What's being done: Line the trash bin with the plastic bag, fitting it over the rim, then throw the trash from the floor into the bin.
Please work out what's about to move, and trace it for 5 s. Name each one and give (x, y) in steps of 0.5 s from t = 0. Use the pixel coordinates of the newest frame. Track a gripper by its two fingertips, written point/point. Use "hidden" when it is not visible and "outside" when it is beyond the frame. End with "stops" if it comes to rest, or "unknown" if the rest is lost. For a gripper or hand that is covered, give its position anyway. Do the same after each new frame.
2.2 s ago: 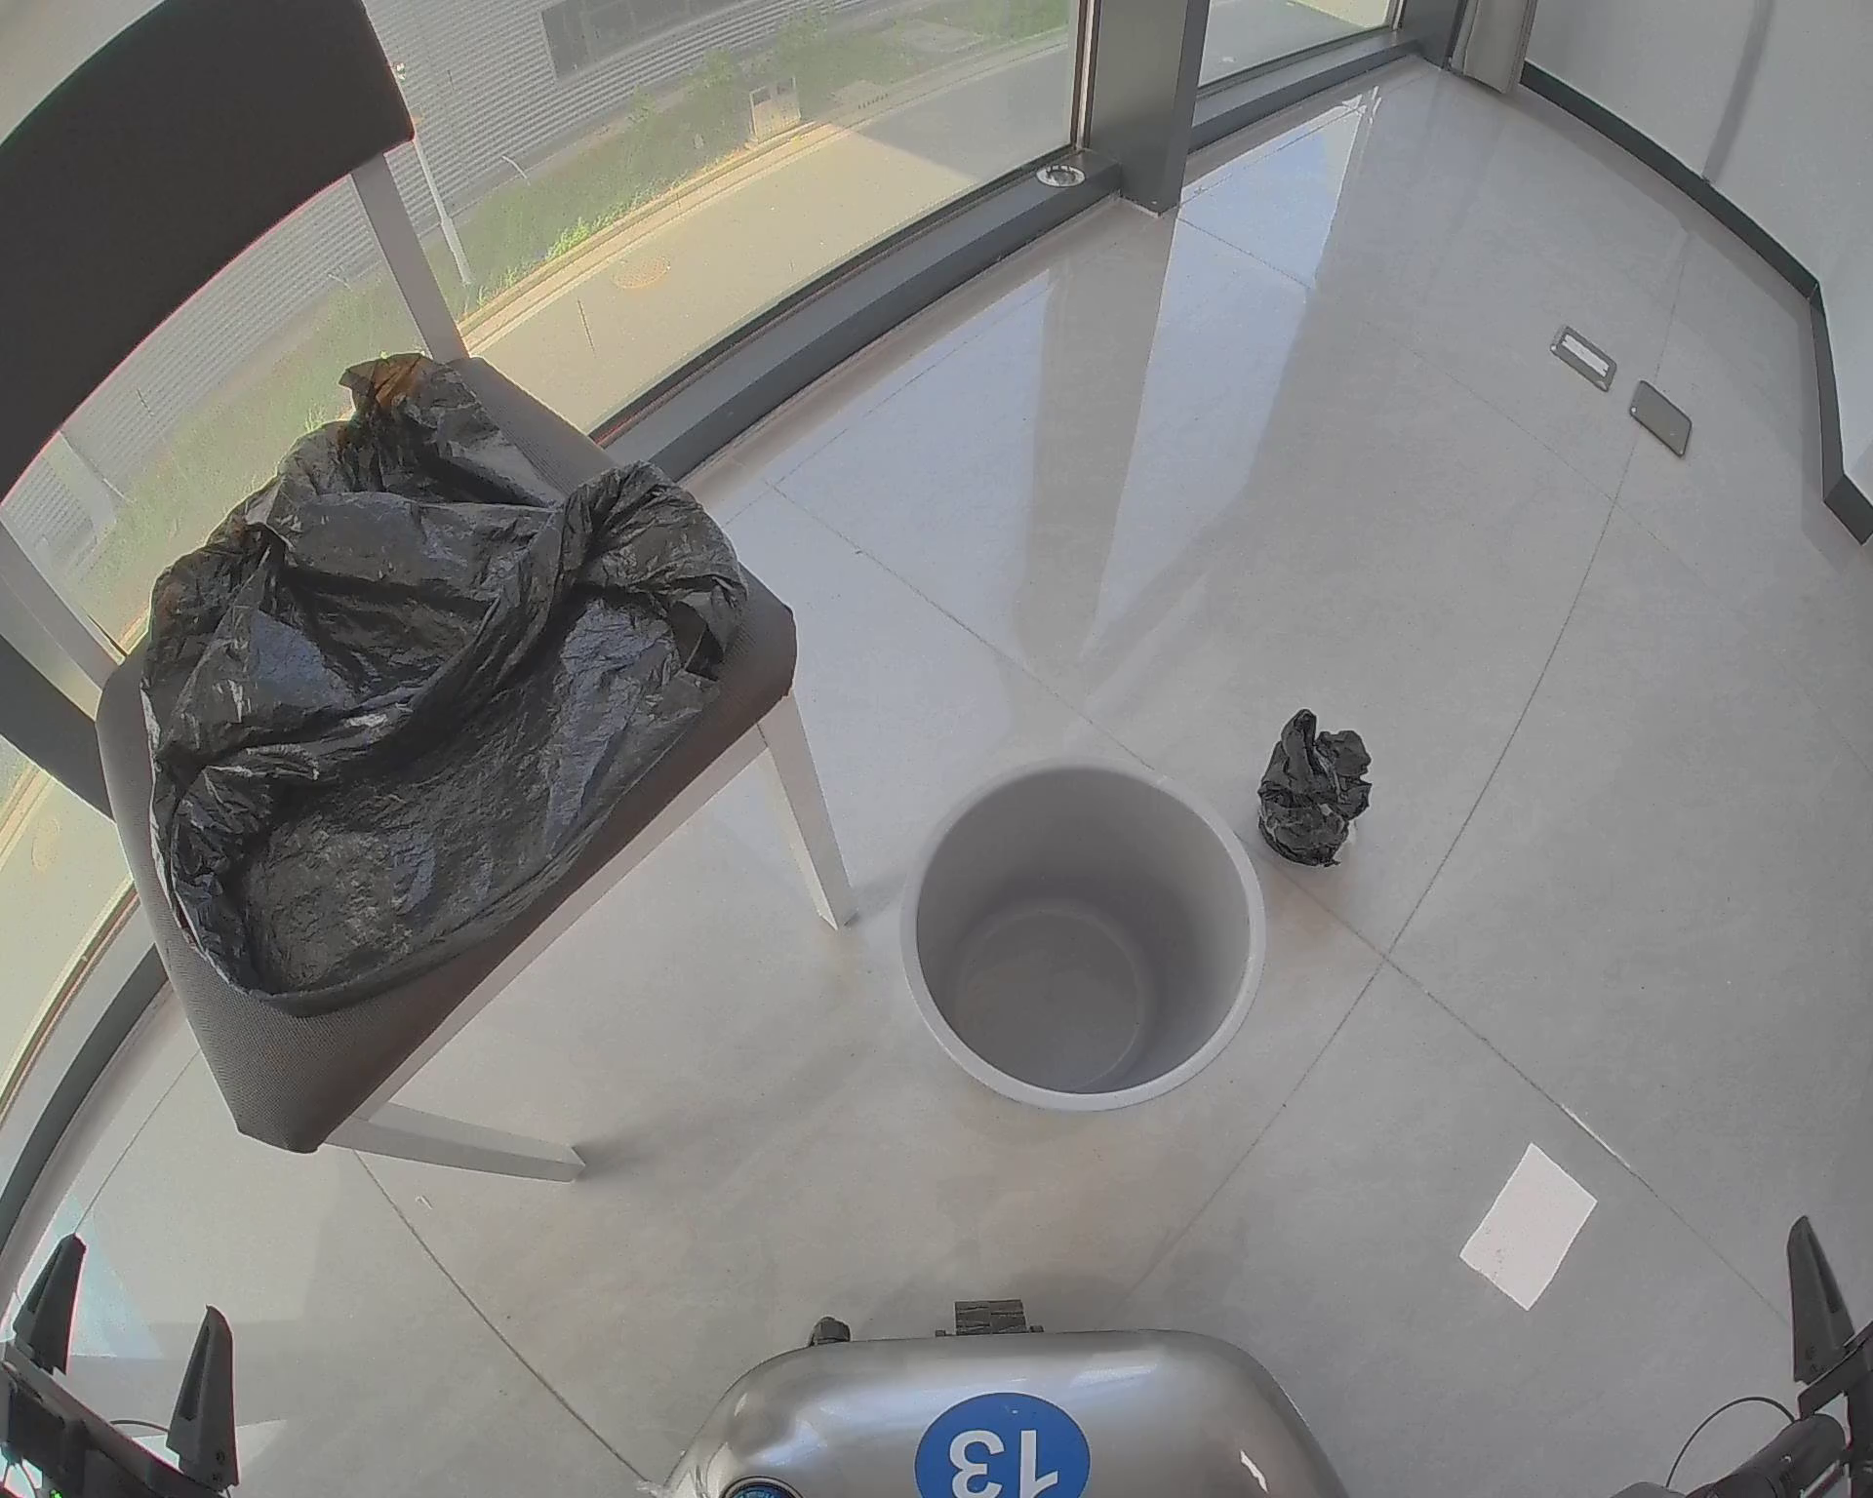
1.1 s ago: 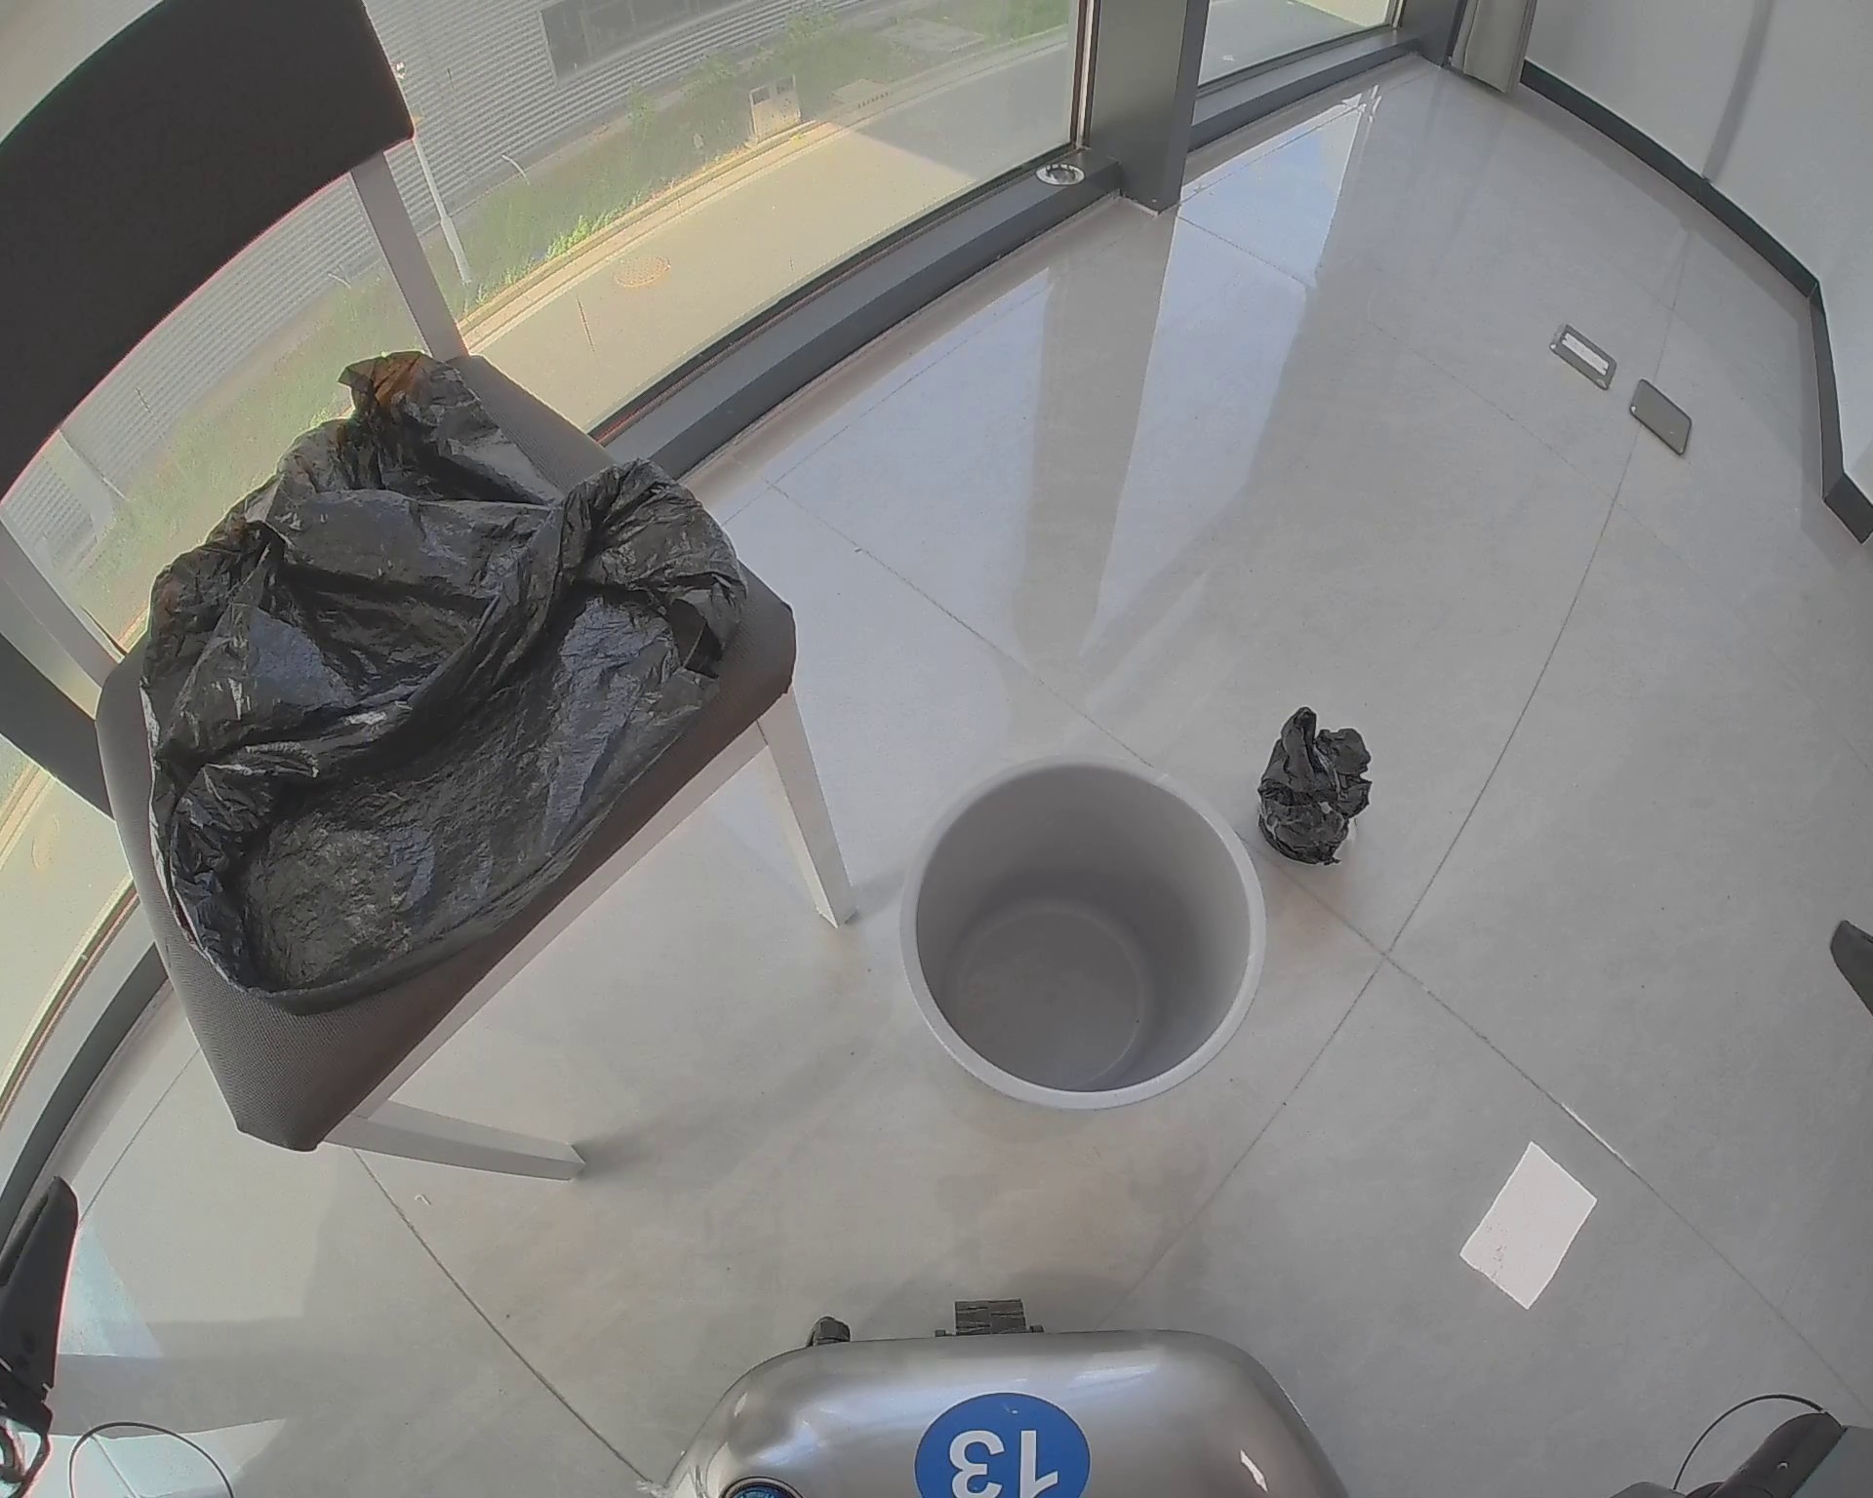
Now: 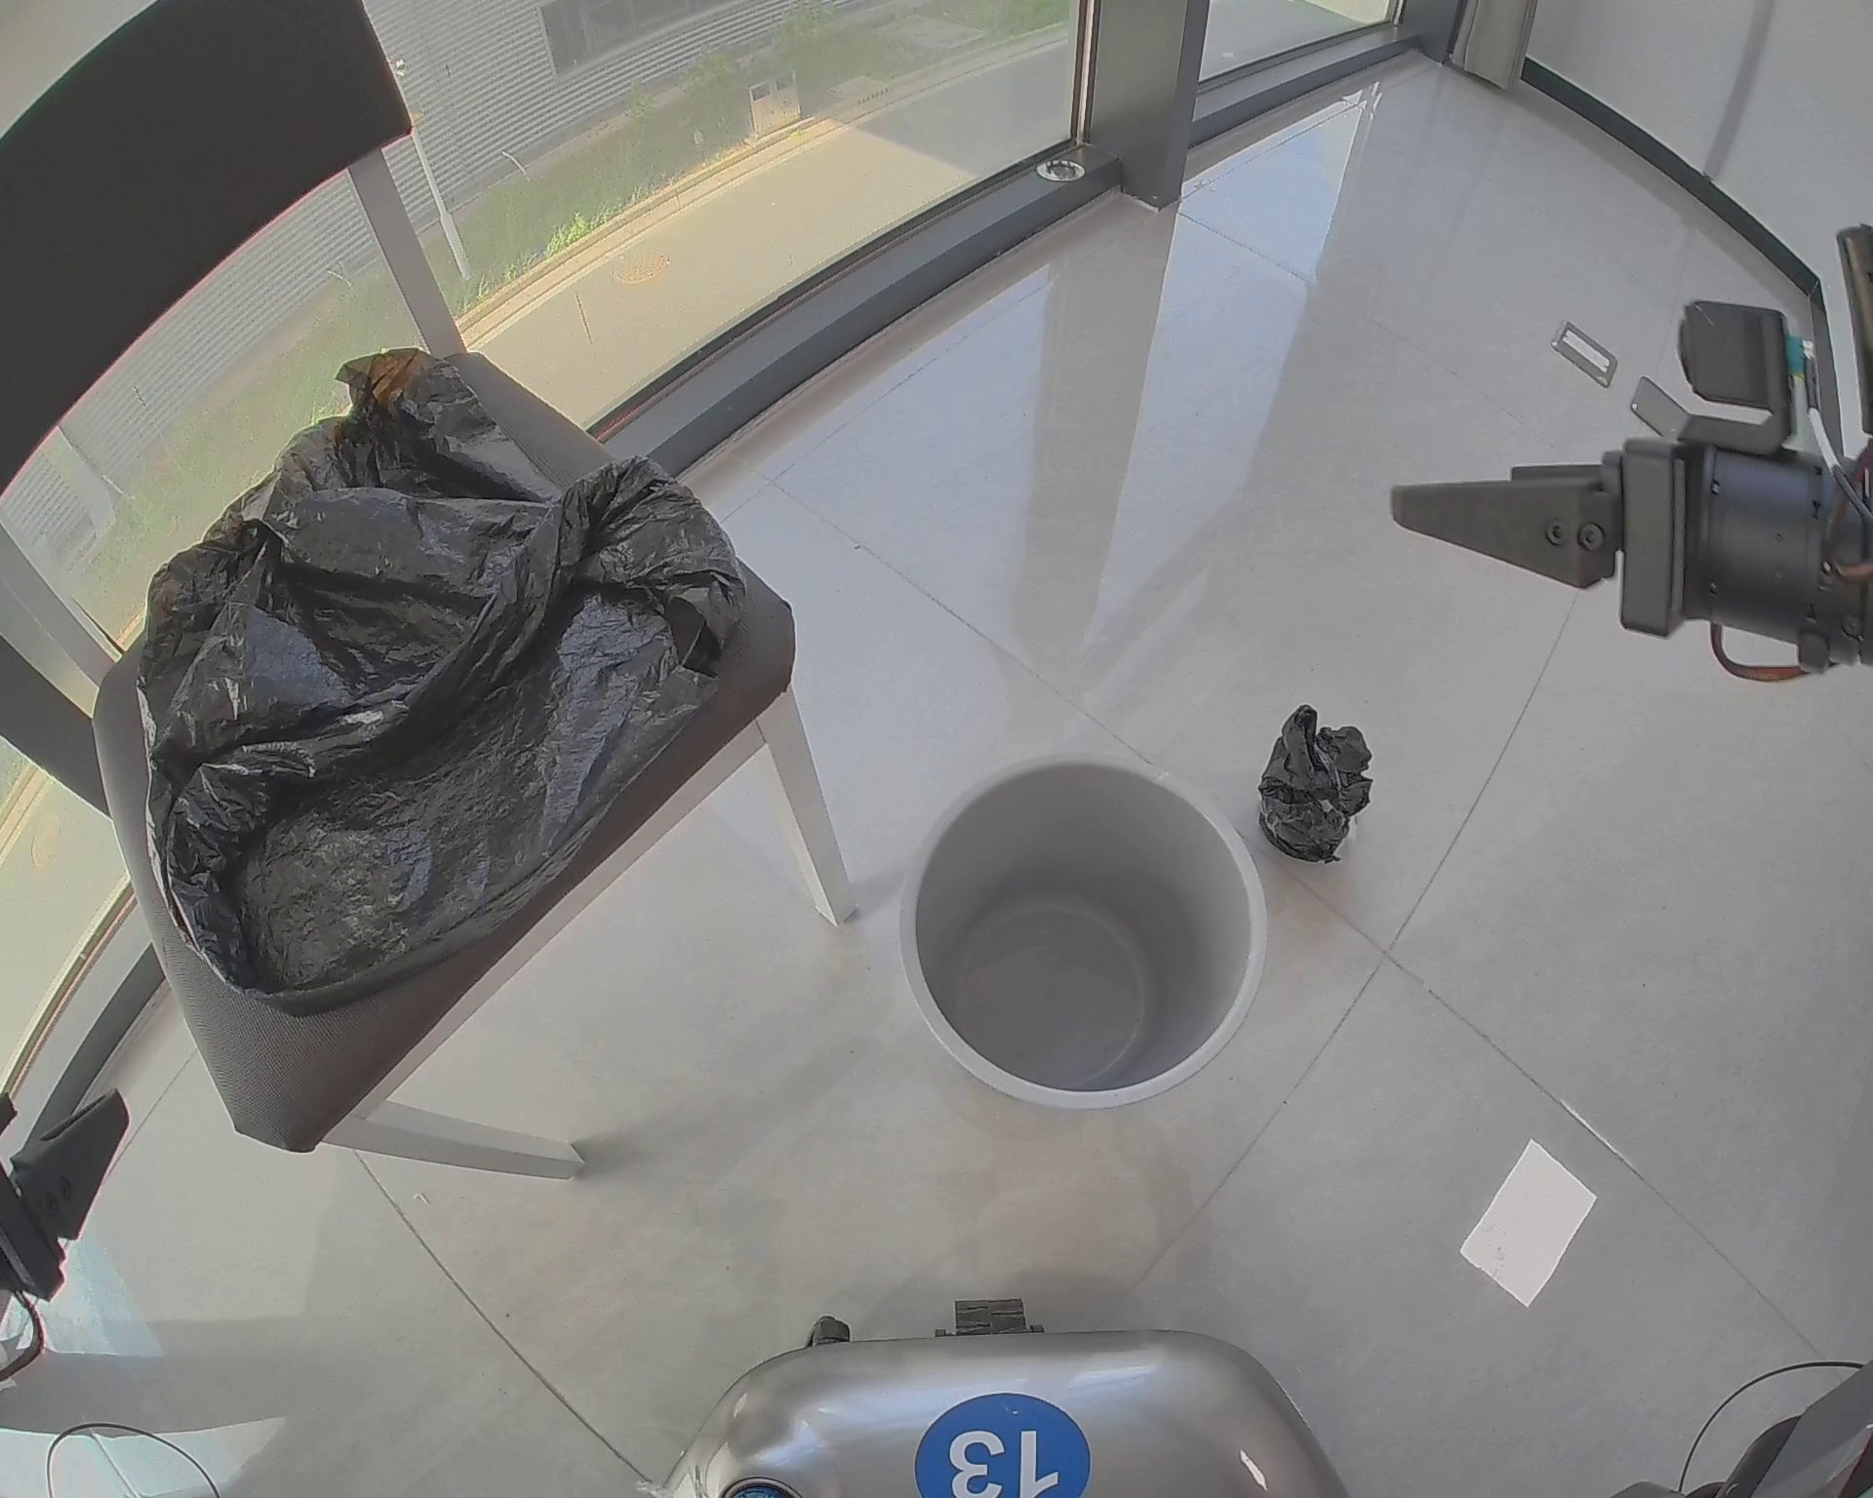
black plastic bin bag: (424, 682) (424, 682) (424, 682) (424, 682) (424, 682) (427, 676) (427, 685) (427, 693) (425, 705) (428, 719) (433, 731)
robot's left gripper: (11, 1102)/(121, 1110) (75, 988)/(202, 967) (113, 986)/(250, 975) (138, 939)/(274, 919) (162, 901)/(299, 873) (172, 872)/(306, 835) (227, 887)/(252, 881) (232, 900)/(238, 898) (226, 911)/(232, 910) (229, 944)/(236, 943) (222, 940)/(228, 940)
robot's right gripper: (1403, 492)/(1517, 478) (1290, 444)/(1421, 425) (1285, 410)/(1417, 395) (1285, 410)/(1416, 395) (1281, 386)/(1413, 374) (1283, 388)/(1415, 377) (1283, 396)/(1416, 382) (1214, 374)/(1354, 363) (909, 339)/(1076, 326) (703, 517)/(880, 476) (658, 692)/(824, 635)

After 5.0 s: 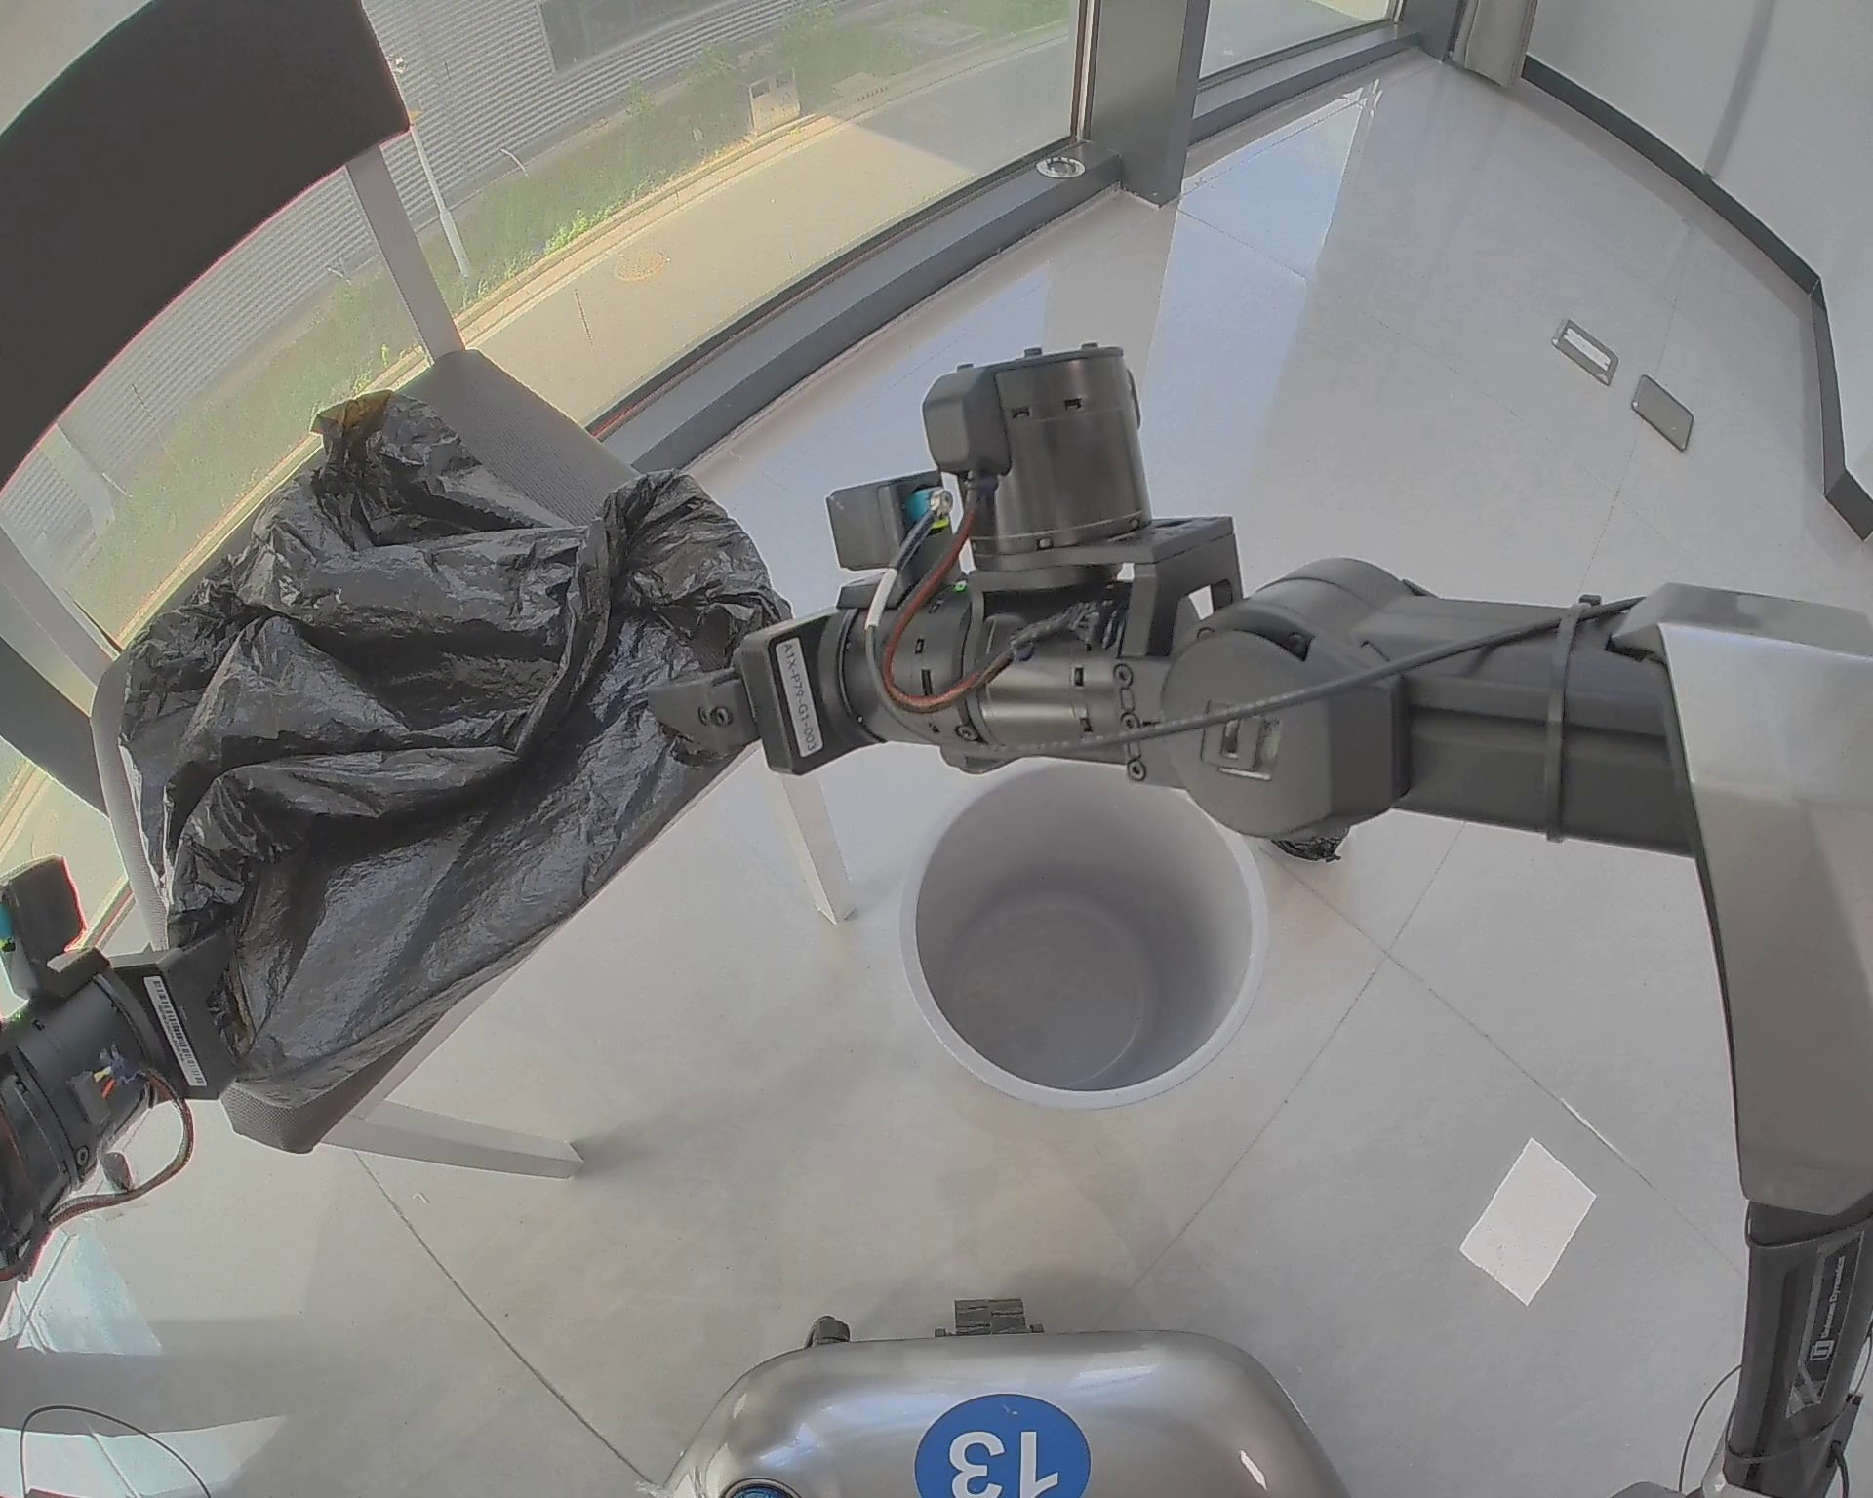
black plastic bin bag: (433, 731) (448, 724) (465, 721) (496, 739) (530, 765) (671, 800) (969, 848) (1180, 934) (1244, 1039) (1188, 1011) (1092, 1039)
robot's left gripper: (222, 940)/(228, 940) (220, 936)/(227, 936) (240, 942)/(246, 941) (307, 990)/(314, 991) (351, 945)/(358, 947) (438, 931)/(446, 934) (663, 892)/(673, 896) (951, 985)/(963, 990) (1059, 1006)/(1070, 1007) (1077, 947)/(1087, 947) (974, 992)/(983, 992)
robot's right gripper: (658, 692)/(824, 635) (719, 710)/(771, 690) (777, 635)/(783, 634) (815, 629)/(820, 627) (835, 665)/(841, 663) (1001, 779)/(1007, 777) (1387, 814)/(1391, 811) (1577, 911)/(1580, 907) (1478, 1004)/(1482, 1001) (1303, 967)/(1307, 964) (1112, 999)/(1117, 996)

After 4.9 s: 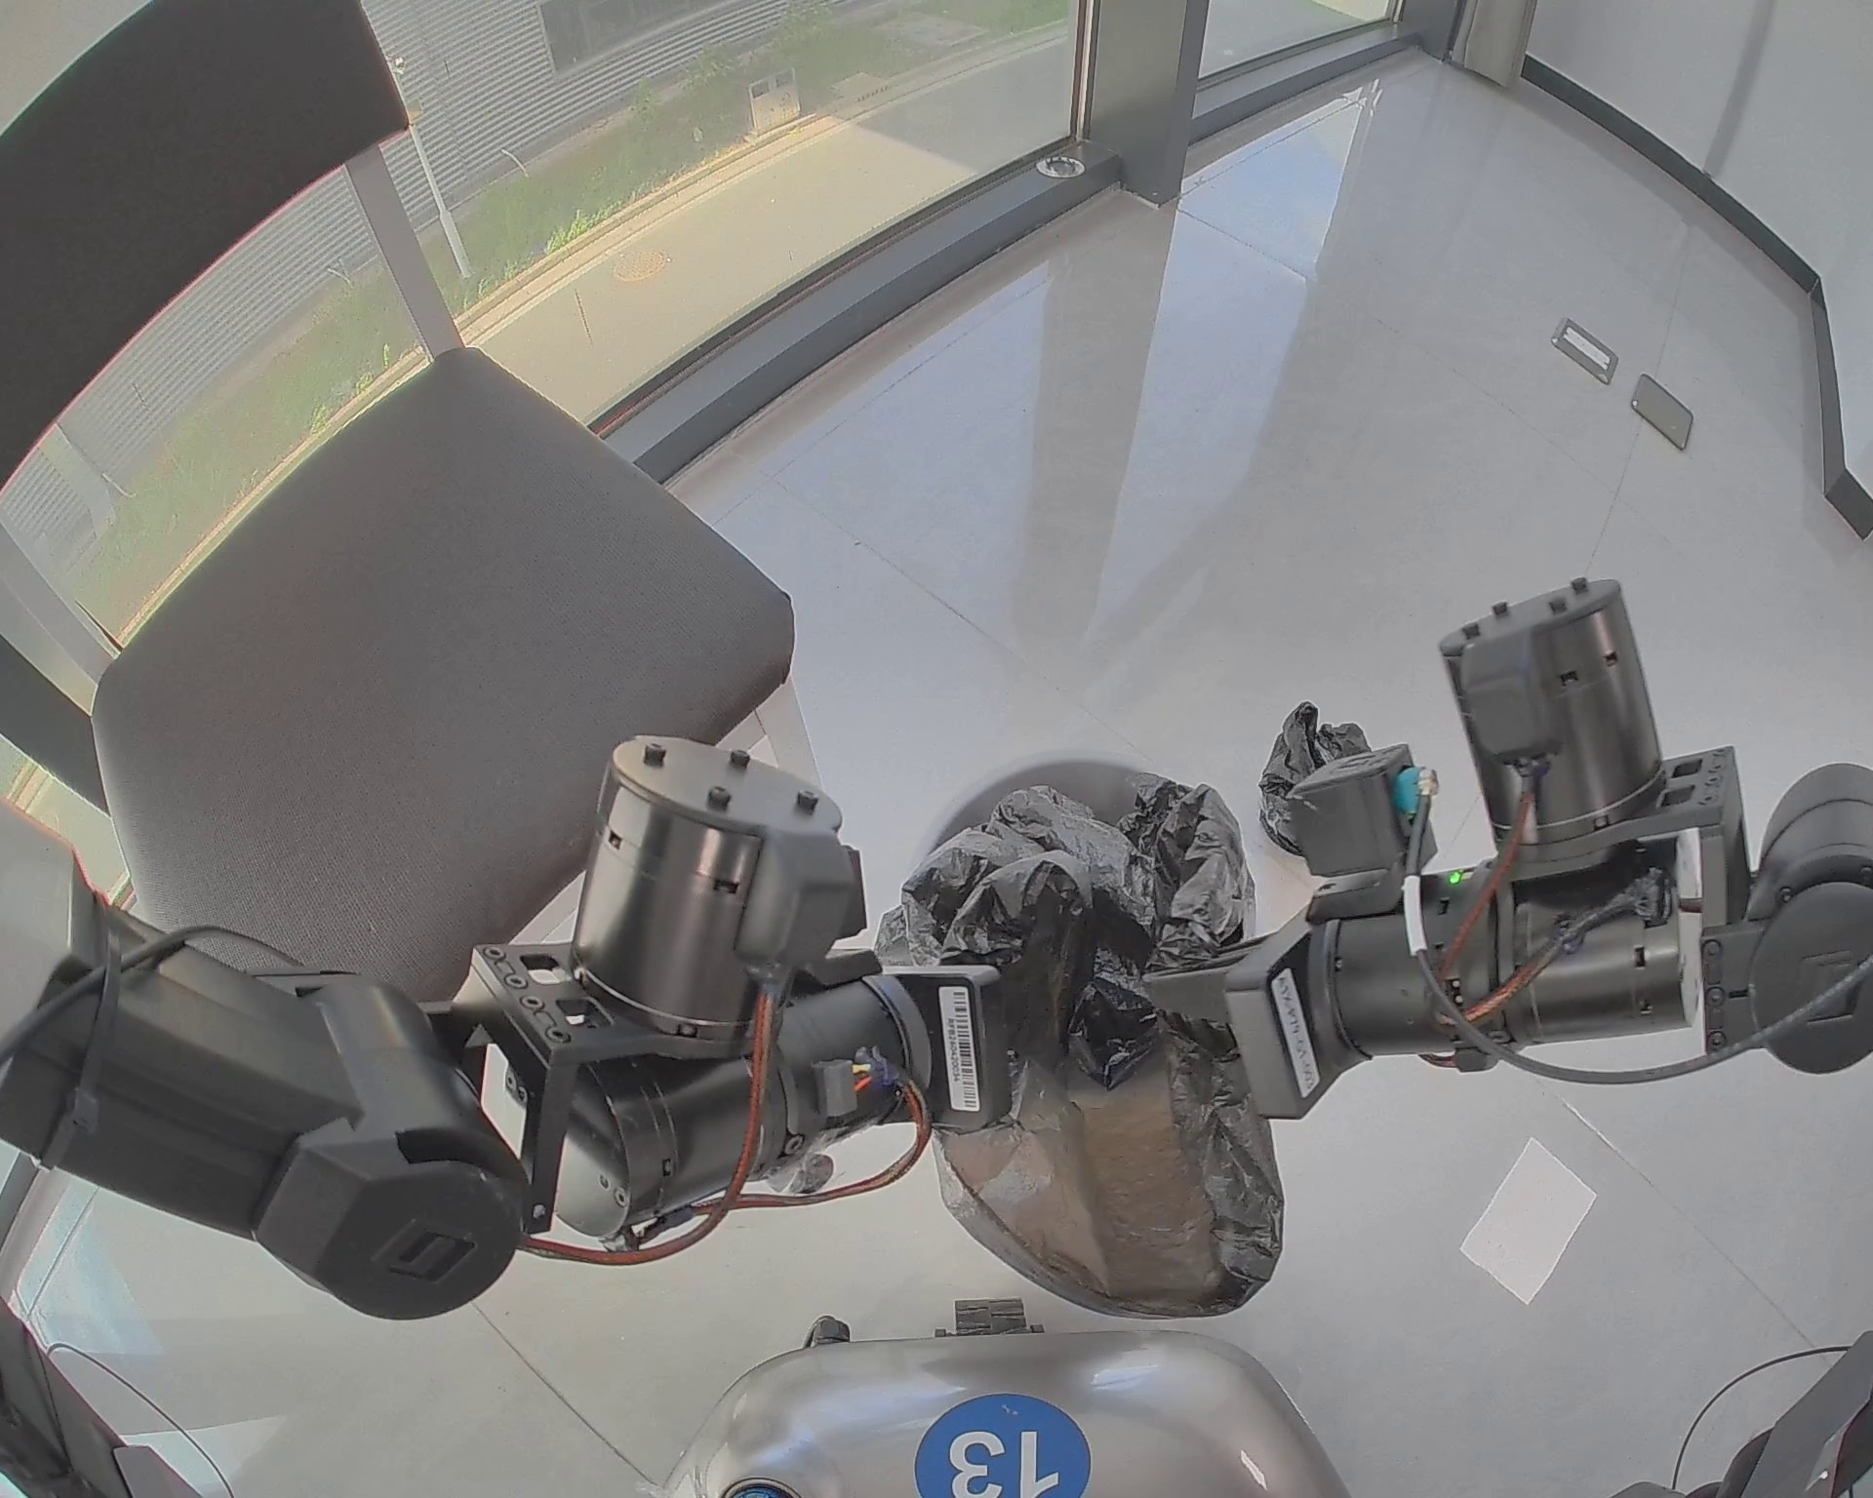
black plastic bin bag: (1095, 1039) (1090, 1020) (1107, 930) (1113, 913) (1115, 901) (1124, 913) (1095, 980) (1109, 983) (1099, 919) (1089, 854) (1083, 848)
robot's left gripper: (989, 992)/(999, 992) (995, 952)/(1004, 952) (934, 832)/(942, 831) (931, 856)/(939, 855) (917, 845)/(924, 844) (930, 875)/(937, 874) (913, 931)/(920, 930) (921, 922)/(928, 922) (892, 847)/(898, 846) (815, 778)/(822, 777) (816, 775)/(823, 774)
robot's right gripper: (1155, 986)/(1159, 983) (1133, 1002)/(1138, 1000) (1249, 869)/(1253, 868) (1287, 880)/(1291, 879) (1331, 874)/(1334, 873) (1319, 879)/(1323, 878) (1265, 967)/(1269, 966) (1307, 1004)/(1311, 1003) (1322, 899)/(1326, 898) (1368, 800)/(1371, 799) (1369, 799)/(1372, 798)

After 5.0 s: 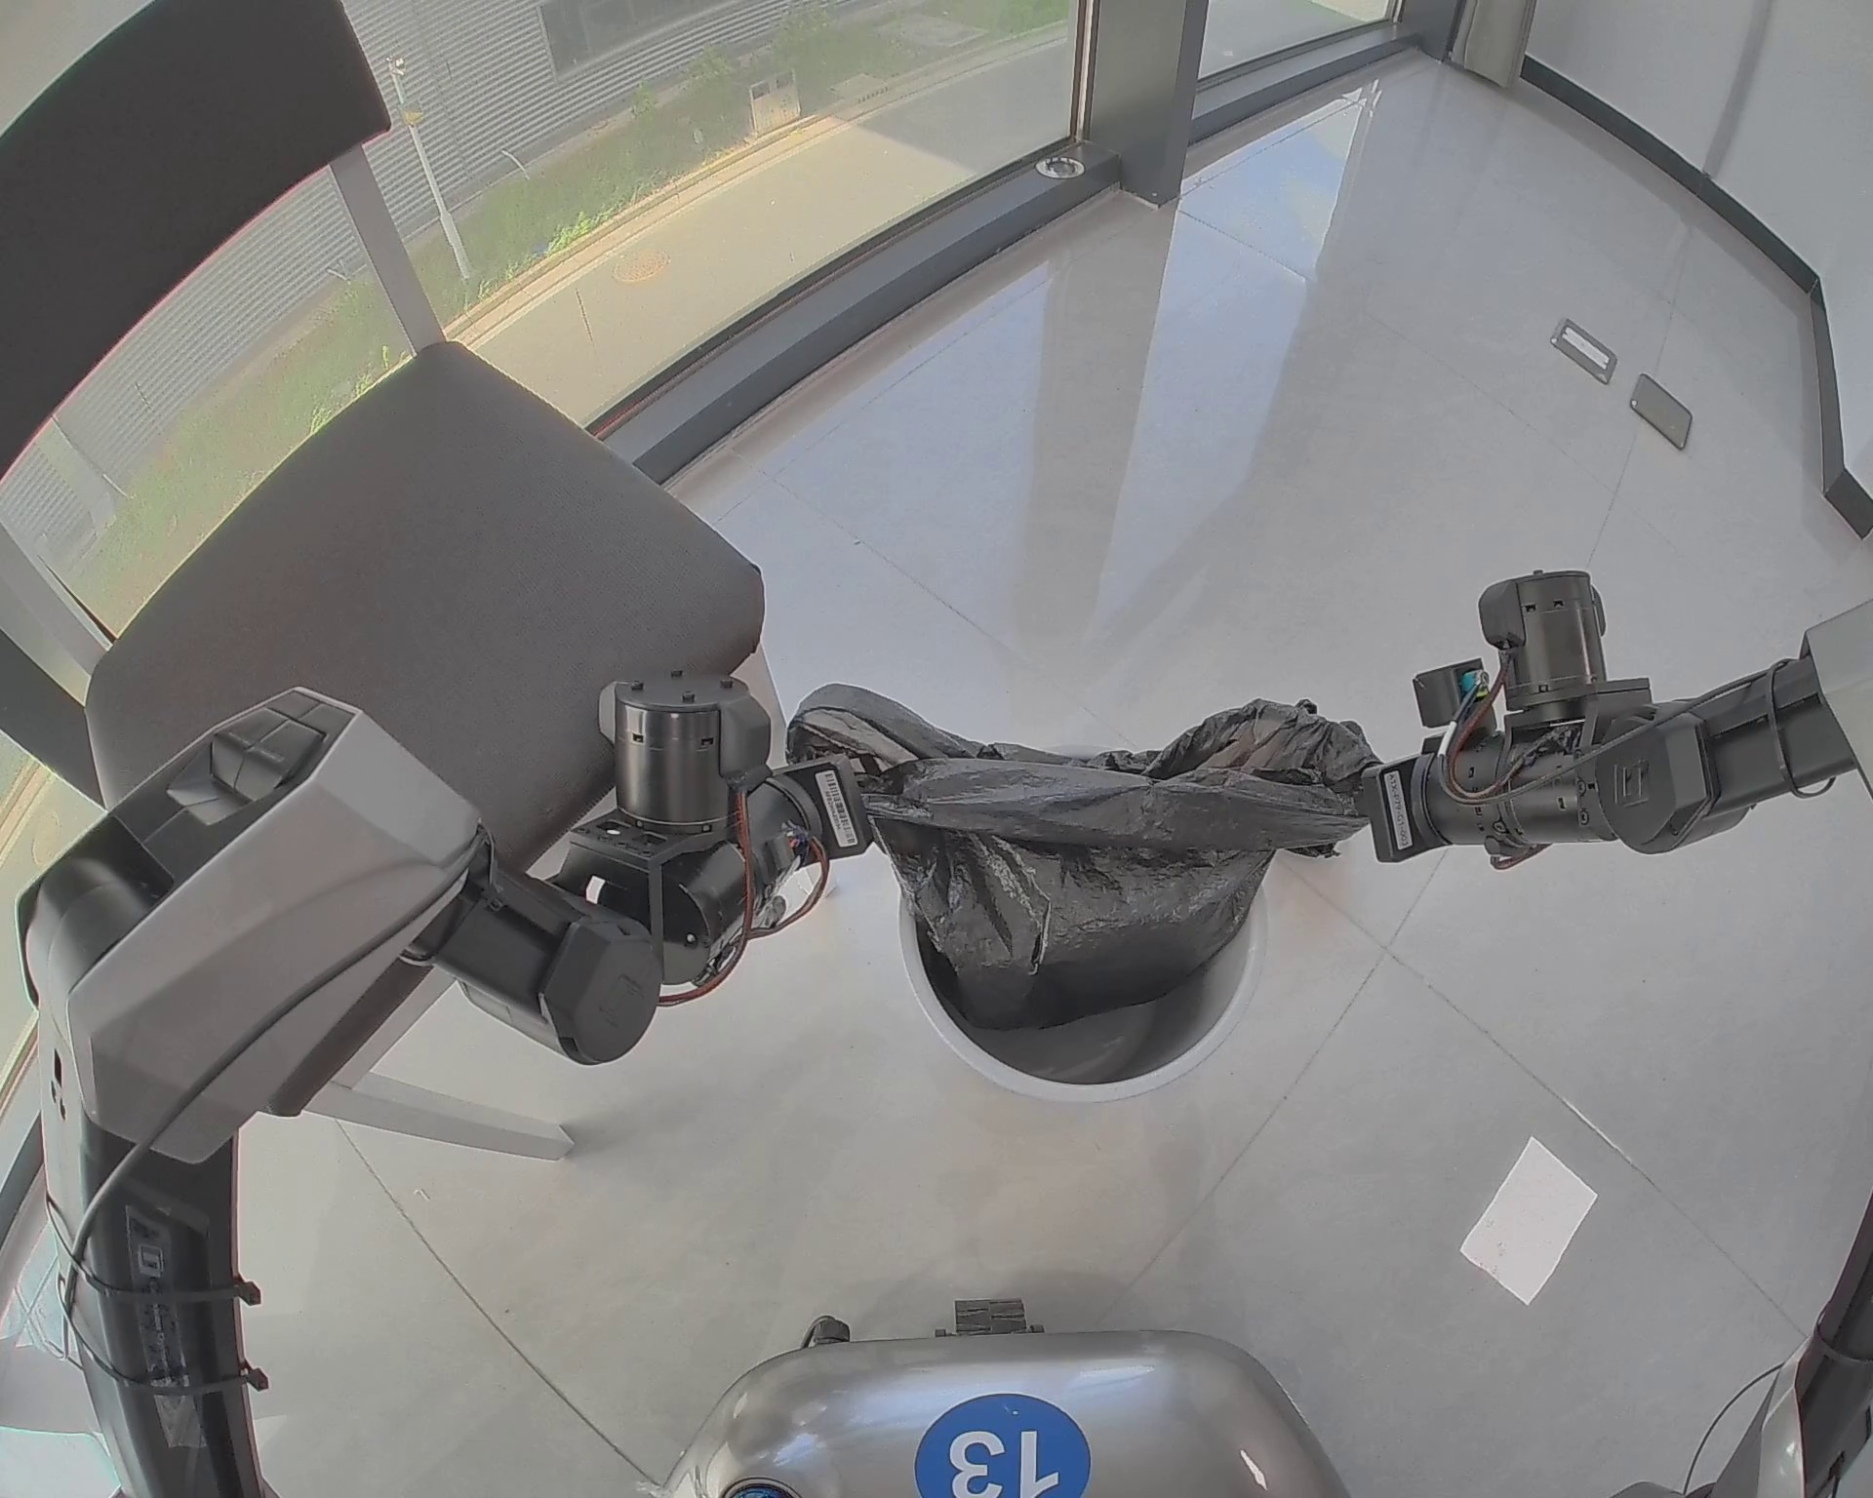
black plastic bin bag: (1083, 848) (1103, 857) (1094, 884) (1101, 954) (1096, 961) (1107, 974) (1096, 973) (1077, 968) stops
robot's left gripper: (816, 775)/(823, 774) (814, 788)/(821, 786) (834, 836)/(841, 835) (859, 917)/(866, 917) (855, 903)/(862, 902) (856, 932)/(863, 932) (860, 935)/(868, 934) (837, 960)/(845, 960) (773, 958)/(893, 953) (731, 923)/(885, 914) (726, 885)/(884, 880)
robot's right gripper: (1369, 799)/(1372, 798) (1420, 807)/(1424, 806) (1362, 847)/(1365, 846) (1303, 934)/(1307, 932) (1316, 942)/(1320, 940) (1326, 958)/(1329, 956) (1273, 986)/(1382, 924) (1249, 914)/(1363, 854) (1224, 908)/(1339, 845) (1188, 891)/(1295, 797) (1150, 843)/(1195, 685)

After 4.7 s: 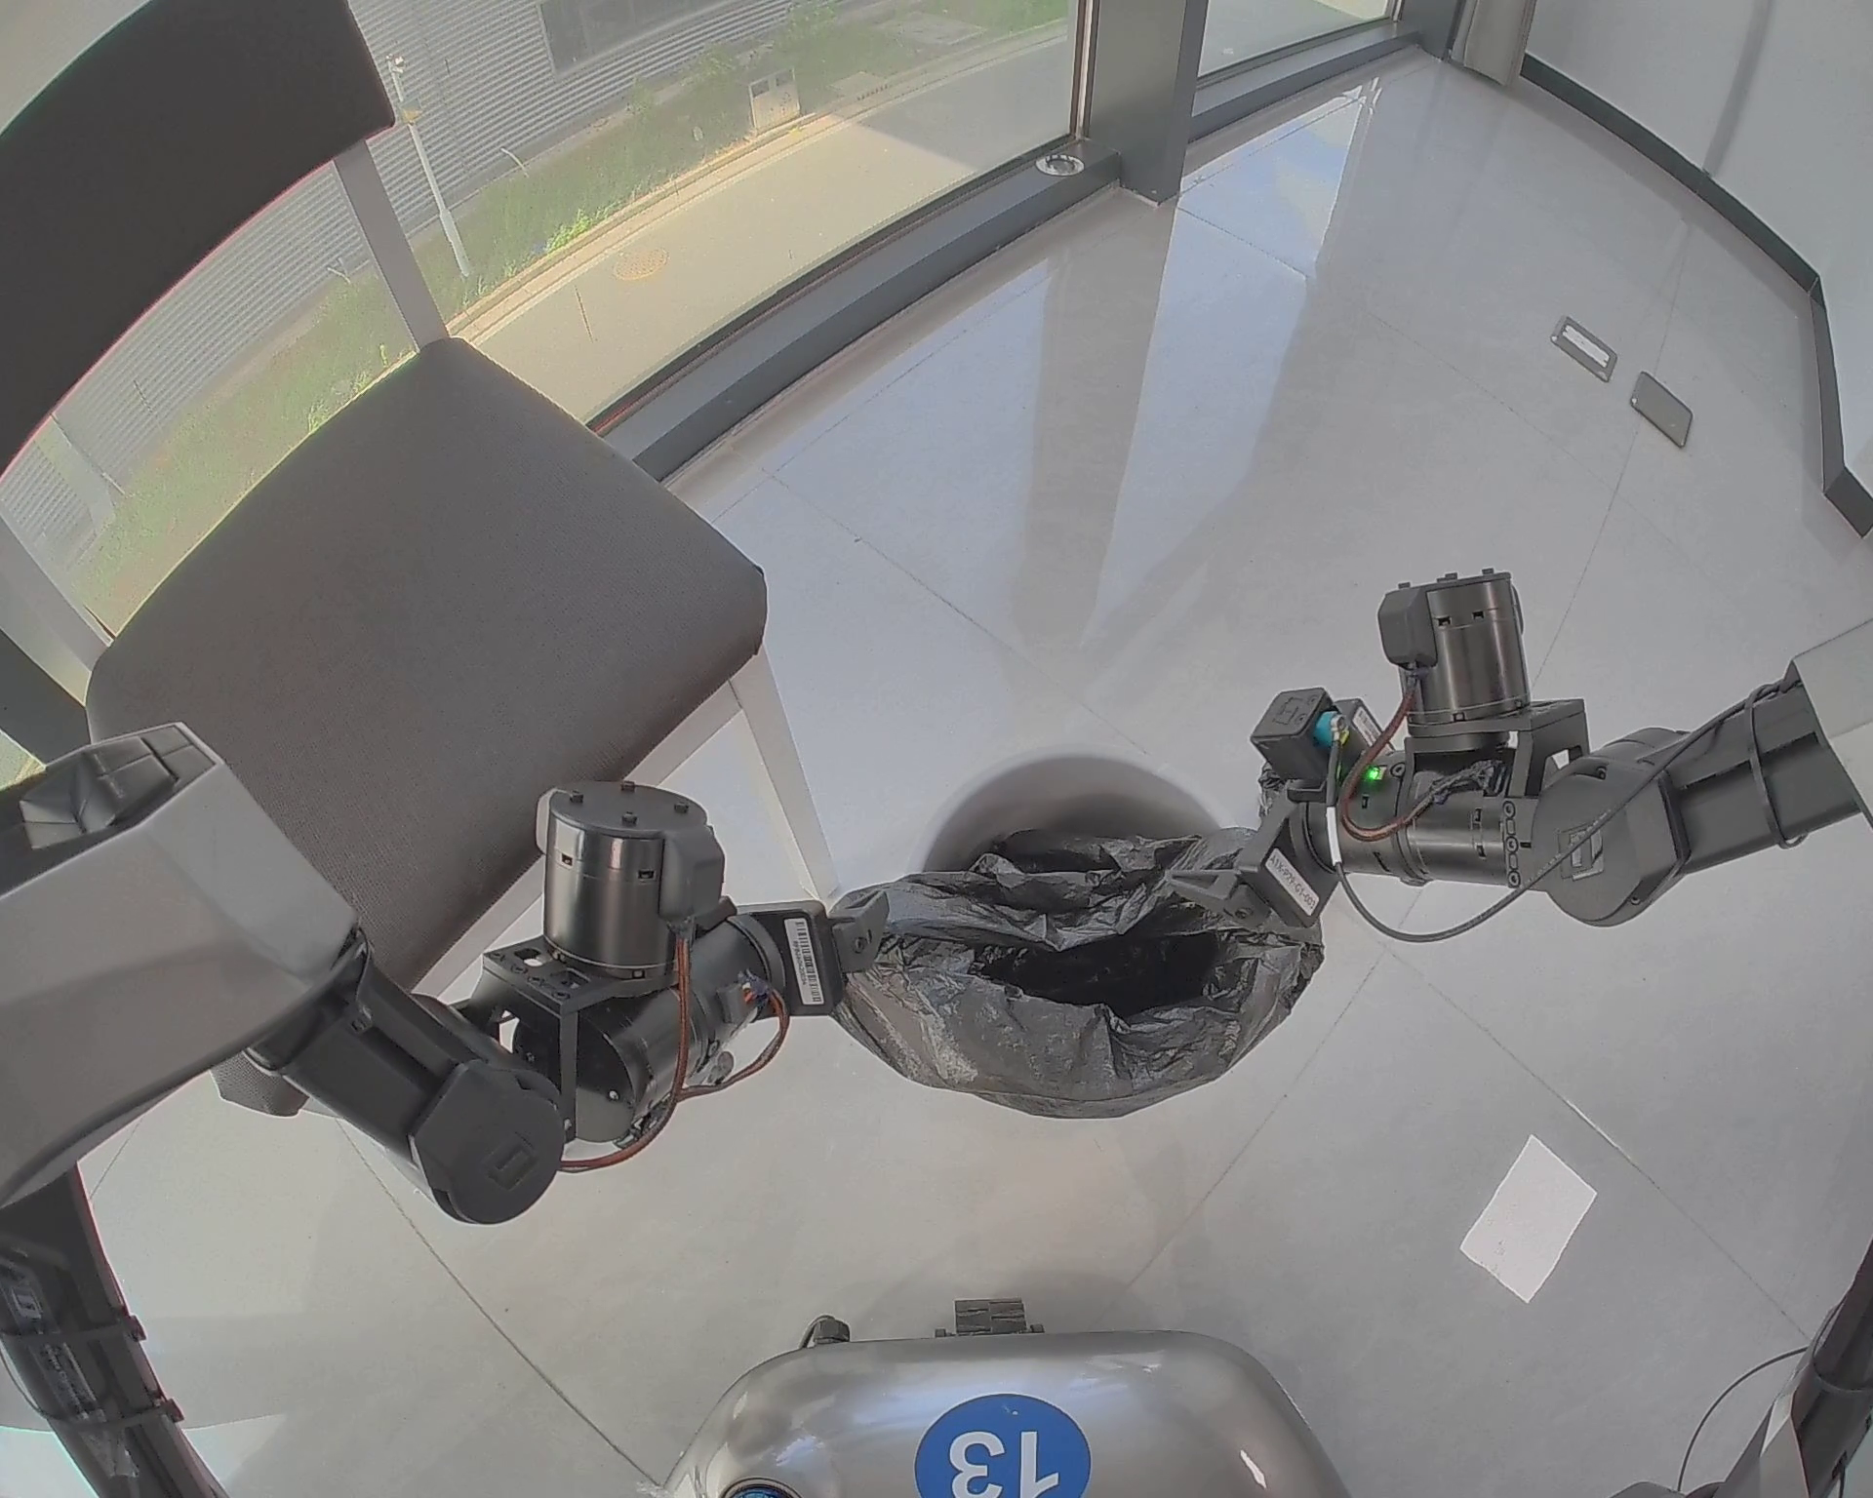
black plastic bin bag: (1074, 968) (1074, 968) (1074, 968) (1074, 968) (1072, 967) (1073, 951) (1079, 917) stops
robot's left gripper: (729, 909)/(885, 901) (722, 872)/(882, 868) (721, 859)/(880, 853) (723, 850)/(882, 845) (722, 847)/(882, 841) (720, 846)/(881, 841) (713, 863)/(875, 859) (707, 867)/(870, 863) (725, 863)/(892, 875) (800, 862)/(970, 890) (827, 852)/(991, 905)
robot's right gripper: (1176, 872)/(1263, 745) (1122, 877)/(1162, 721) (1133, 973)/(1163, 821) (1132, 942)/(1160, 796) (1125, 922)/(1152, 791) (1136, 839)/(1138, 834) (1147, 690)/(1150, 684) (1136, 693)/(1158, 644) (1126, 726)/(1189, 599) (1159, 820)/(1233, 698) (1201, 839)/(1277, 707)

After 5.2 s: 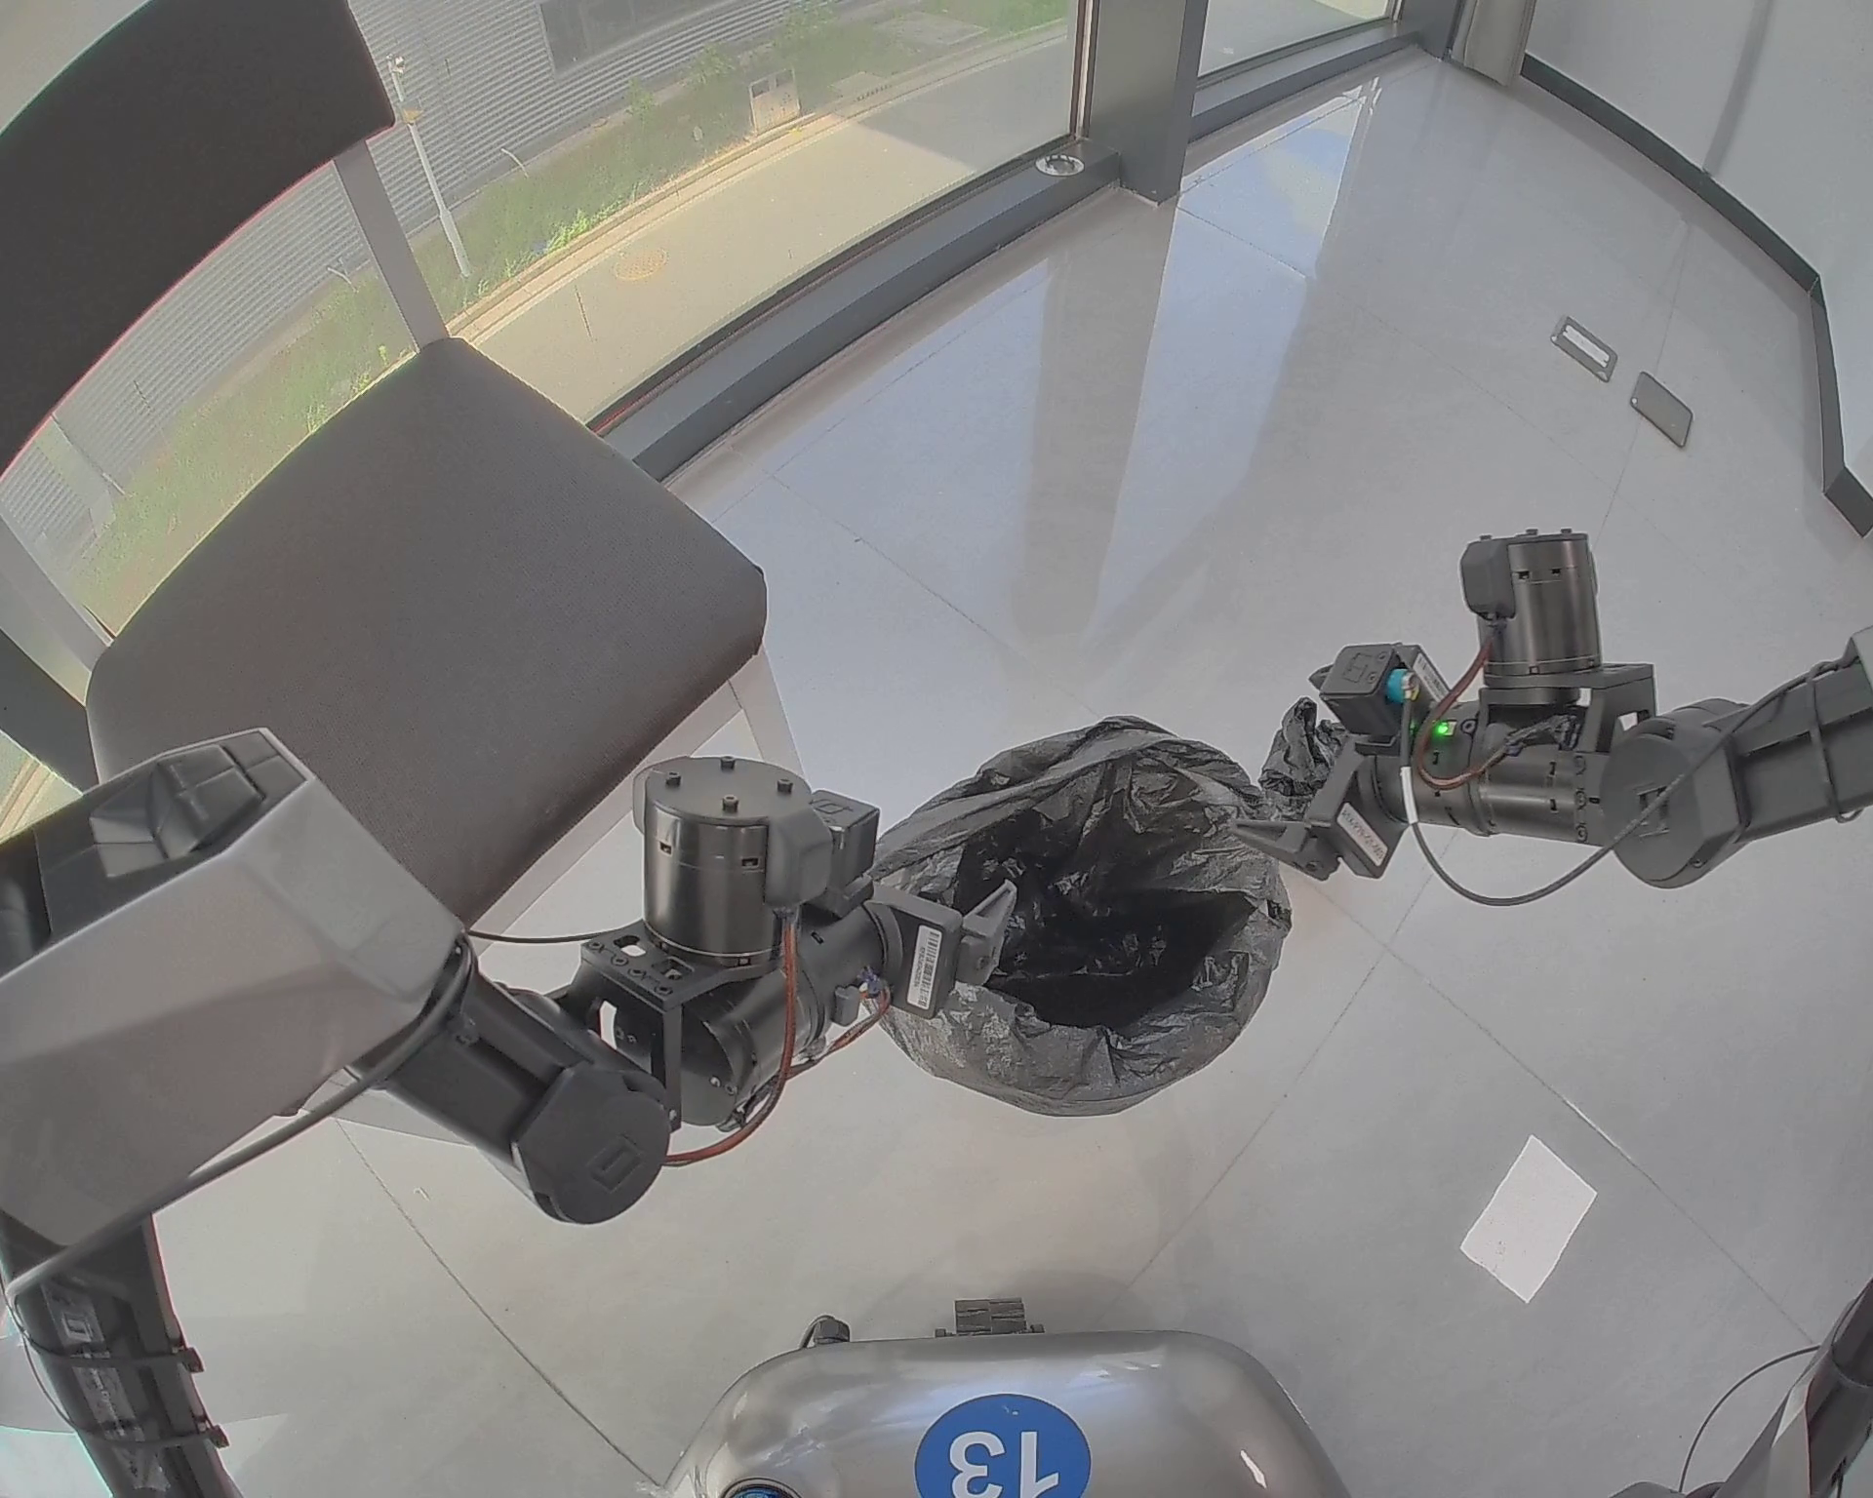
robot's left gripper: (850, 832)/(1009, 892) (864, 769)/(990, 880) (887, 712)/(1009, 819) (922, 738)/(1044, 839) (936, 770)/(1028, 842) (963, 801)/(968, 805) (932, 755)/(938, 758) (918, 745)/(924, 747) (862, 732)/(1001, 780) (843, 708)/(985, 744) (799, 646)/(943, 657)
robot's right gripper: (1240, 820)/(1319, 686) (1349, 800)/(1432, 661) (1391, 802)/(1475, 661) (1428, 831)/(1511, 690) (1437, 841)/(1520, 700) (1441, 842)/(1524, 702) (1445, 841)/(1528, 701) (1445, 842)/(1527, 701) (1445, 849)/(1527, 708) stops

